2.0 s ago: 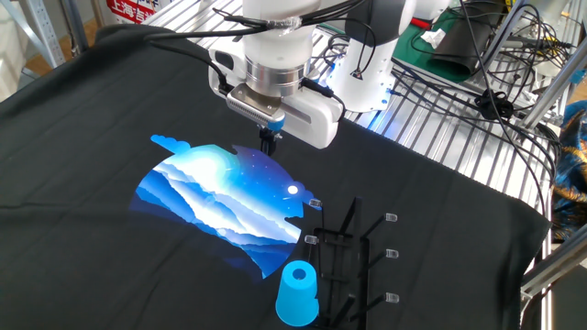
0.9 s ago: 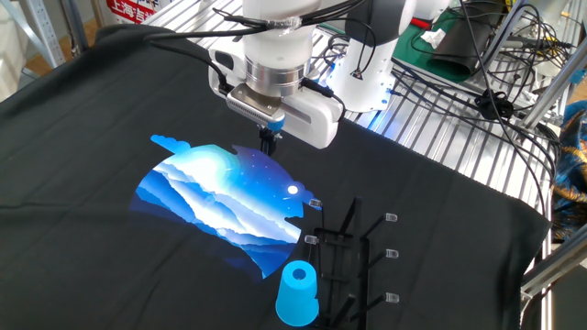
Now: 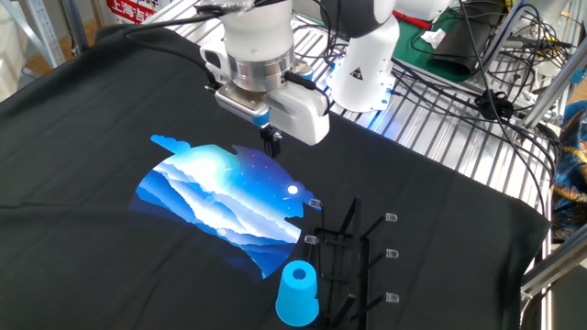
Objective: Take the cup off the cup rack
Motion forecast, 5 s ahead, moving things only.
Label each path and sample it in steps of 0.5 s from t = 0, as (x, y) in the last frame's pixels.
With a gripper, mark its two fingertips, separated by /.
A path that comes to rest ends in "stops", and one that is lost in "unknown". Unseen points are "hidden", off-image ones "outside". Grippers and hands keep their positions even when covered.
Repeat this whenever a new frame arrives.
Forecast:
gripper: (274, 153)/(274, 153) (280, 157)/(280, 157) (284, 165)/(284, 165) (281, 174)/(281, 174) (281, 176)/(281, 176) (282, 176)/(282, 176) stops

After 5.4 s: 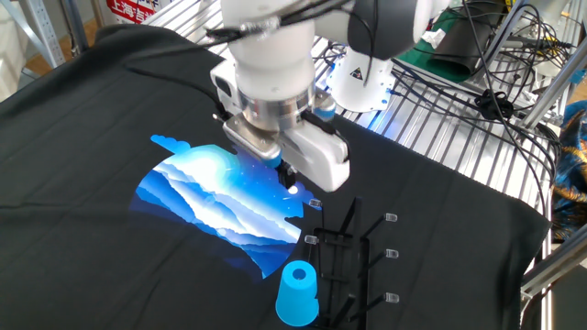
gripper: (288, 183)/(288, 183) (294, 204)/(294, 204) (301, 224)/(301, 224) (307, 248)/(307, 248) (303, 263)/(303, 263) (301, 264)/(301, 264) (300, 264)/(300, 264) (300, 264)/(300, 264) (300, 264)/(300, 264) (285, 254)/(318, 290) (286, 259)/(318, 295)

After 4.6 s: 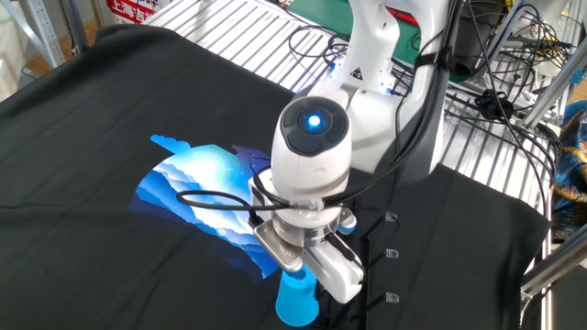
blue plastic cup: (297, 293) (297, 293) (297, 293) (297, 293) (297, 293) (297, 294) (298, 296) (298, 296) (294, 285) (289, 266) (283, 247)
gripper: (285, 254)/(318, 290) (286, 259)/(318, 295) (285, 262)/(318, 298) (285, 264)/(318, 300) (285, 264)/(318, 300) (285, 264)/(318, 300) (285, 264)/(318, 300) (285, 264)/(318, 300) (291, 265)/(311, 287) (291, 246)/(312, 270) (276, 222)/(297, 246)

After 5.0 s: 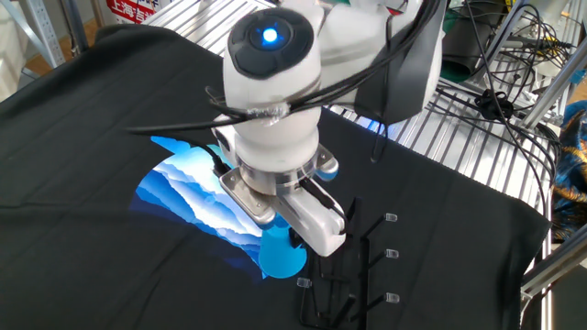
blue plastic cup: (283, 247) (272, 239) (261, 232) (257, 234) (255, 238) (254, 248) (252, 257) (251, 263) stops
gripper: (274, 220)/(296, 244) (267, 210)/(290, 232) (250, 202)/(275, 222) (246, 210)/(269, 228) (244, 215)/(267, 231) (244, 226)/(266, 242) (242, 233)/(265, 248) (241, 241)/(263, 256) stops

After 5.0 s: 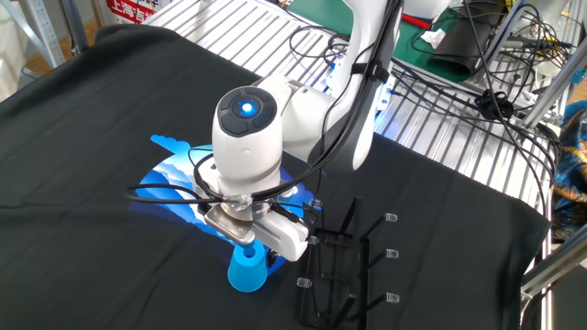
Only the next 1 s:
gripper: (241, 242)/(263, 257) (235, 233)/(272, 257) (238, 230)/(269, 251)

